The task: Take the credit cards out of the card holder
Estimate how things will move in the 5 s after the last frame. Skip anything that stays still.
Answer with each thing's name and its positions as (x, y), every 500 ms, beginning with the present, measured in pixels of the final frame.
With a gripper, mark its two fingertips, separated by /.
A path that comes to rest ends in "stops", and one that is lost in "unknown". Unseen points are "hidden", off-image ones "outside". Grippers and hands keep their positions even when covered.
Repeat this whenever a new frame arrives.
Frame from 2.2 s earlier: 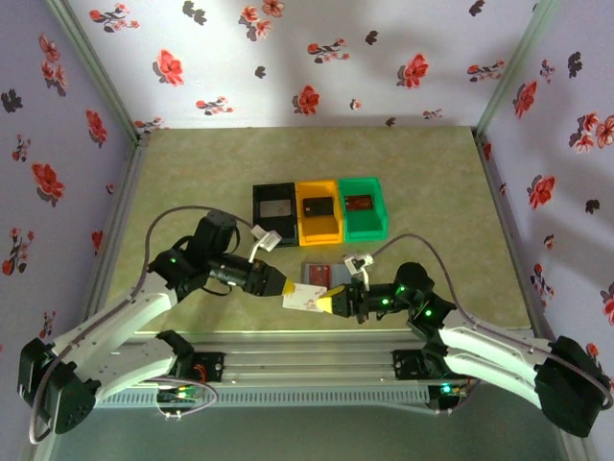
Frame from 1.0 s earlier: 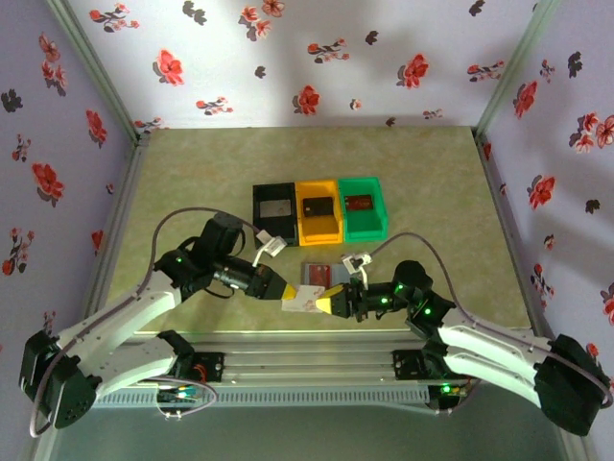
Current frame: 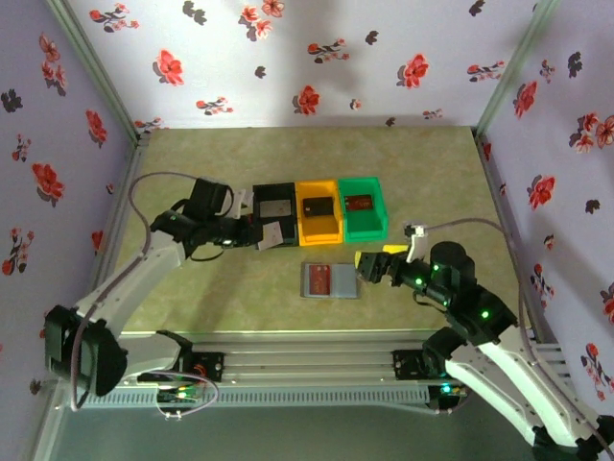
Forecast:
white patterned card: (267, 236) (272, 214) (273, 208) (273, 203) (272, 205) (272, 205) (272, 206) (273, 207) (277, 209) stops
robot's left gripper: (262, 233)/(263, 233) (268, 210)/(269, 210) (270, 201)/(270, 201) (274, 198)/(274, 198) (275, 199)/(276, 199) (276, 201)/(276, 201) (275, 201)/(276, 201) (274, 202)/(276, 201) (272, 200)/(277, 199) (270, 196)/(276, 195) (269, 188)/(276, 187)
robot's right gripper: (358, 253)/(382, 249) (384, 251)/(419, 245) (388, 255)/(424, 249) stops

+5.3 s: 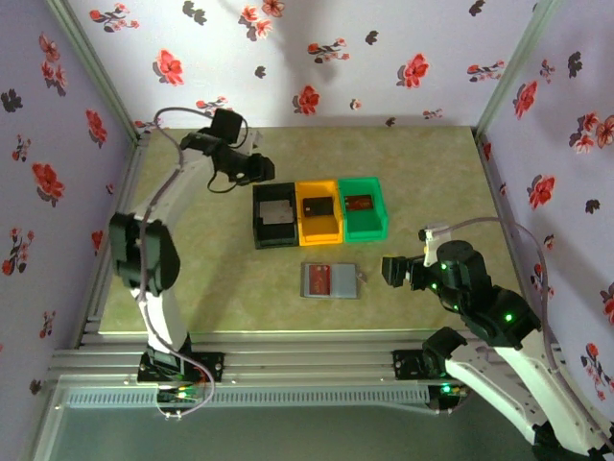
robot's left gripper: (263, 178)/(273, 176) (263, 221)/(287, 219) (266, 271)/(297, 270) (272, 282)/(304, 283) (274, 287)/(305, 290) (274, 289)/(305, 292) stops
robot's right gripper: (387, 257)/(422, 250) (377, 259)/(411, 251) (345, 265)/(374, 260) (330, 269)/(351, 270) (325, 274)/(340, 276) (324, 276)/(334, 278) (324, 280)/(333, 282) (324, 283)/(331, 285) stops

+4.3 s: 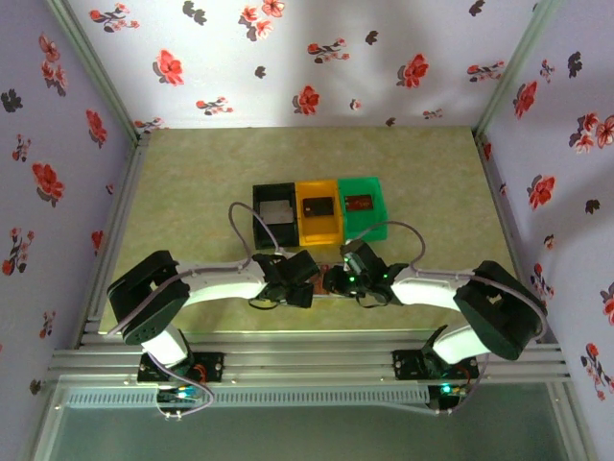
robot's right gripper: (324, 283)/(330, 284) (324, 283)/(328, 284) (323, 283)/(327, 283) (324, 282)/(327, 283) (324, 282)/(325, 282) (325, 281)/(325, 281) (328, 283)/(328, 283) (330, 283)/(330, 283) (333, 282)/(333, 282) (335, 281)/(336, 282) (338, 280)/(338, 280)

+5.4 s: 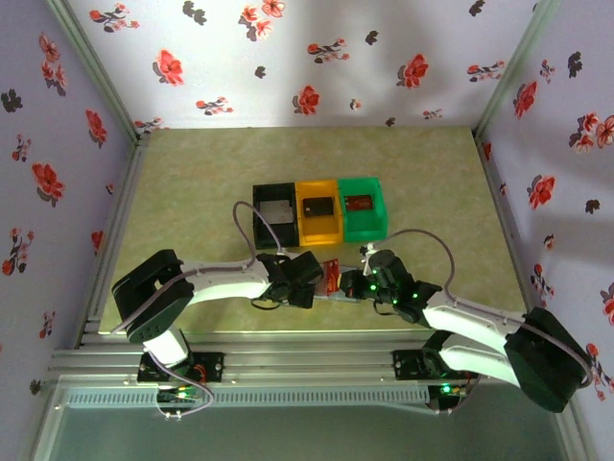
red VIP card: (331, 276) (336, 274) (334, 274) (332, 274) (330, 275) (327, 275) (323, 275) (320, 272) (318, 266) (317, 259) (320, 255)
robot's left gripper: (275, 291)/(306, 295) (275, 291)/(306, 295) (278, 292)/(308, 295) (283, 270)/(313, 268) (300, 267)/(321, 263) (315, 265)/(327, 261) (317, 263)/(322, 261) (320, 261)/(321, 261) (317, 258)/(317, 258) (308, 245)/(308, 245) (316, 245)/(316, 245)
robot's right gripper: (339, 280)/(340, 280) (344, 278)/(344, 278) (350, 276)/(350, 277) (347, 278)/(348, 278) (337, 278)/(338, 278) (333, 278)/(334, 278) (333, 279)/(334, 279) (334, 279)/(334, 279) (335, 275)/(343, 274) (343, 270)/(351, 271) (340, 268)/(346, 270)

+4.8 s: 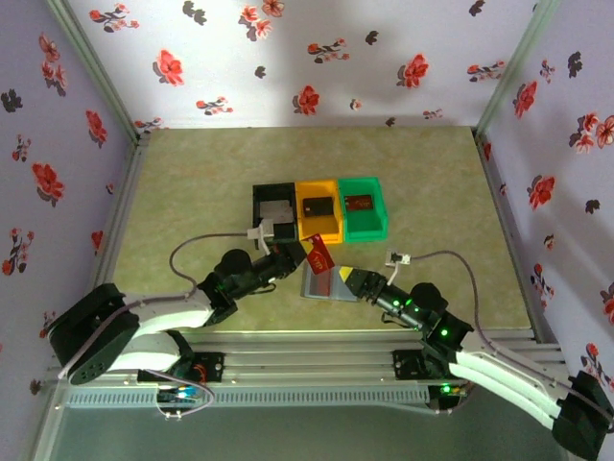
red VIP card: (318, 254) (324, 256) (323, 257) (323, 258) (327, 260) (325, 269) (317, 280) (312, 286) (308, 292) (306, 281) (308, 276)
robot's left gripper: (311, 243)/(311, 243) (318, 246)/(319, 246) (320, 247)/(320, 247) (317, 247)/(317, 247) (313, 248)/(315, 245) (279, 247)/(287, 242) (287, 271)/(297, 269) (295, 278)/(299, 276) (299, 277)/(299, 277) (295, 269)/(295, 269) (295, 263)/(295, 263)
robot's right gripper: (342, 269)/(349, 271) (336, 268)/(342, 269) (330, 260)/(333, 260) (327, 262)/(329, 263) (329, 263)/(329, 263) (334, 271)/(334, 271) (321, 288)/(321, 288) (316, 291)/(317, 291) (316, 294)/(316, 294) (325, 295)/(327, 291) (323, 291)/(325, 287)

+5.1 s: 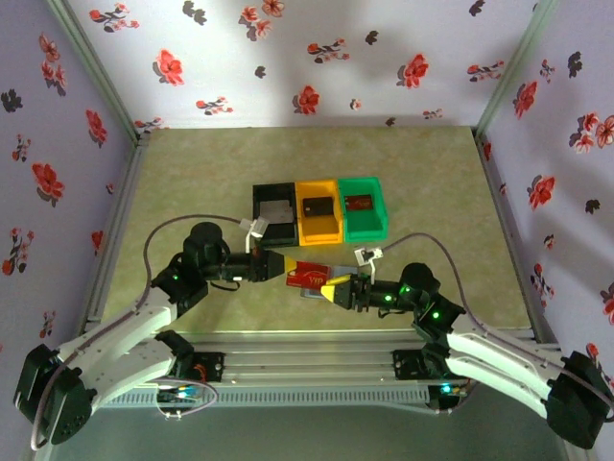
red VIP card: (308, 276) (309, 274) (309, 273) (324, 260) (340, 247) (355, 232) (366, 210) (363, 204) (359, 200) stops
robot's left gripper: (295, 263)/(296, 263) (296, 262)/(296, 262) (296, 261)/(297, 261) (291, 253)/(301, 251) (268, 230)/(287, 225) (227, 217)/(259, 215) (208, 228)/(244, 227) (198, 227)/(235, 225) stops
robot's right gripper: (323, 290)/(324, 286) (322, 285)/(323, 283) (322, 284)/(322, 284) (333, 276)/(333, 276) (345, 266)/(345, 266) (366, 242)/(366, 242) (371, 217)/(372, 217) (368, 207)/(368, 207) (362, 204)/(363, 204) stops

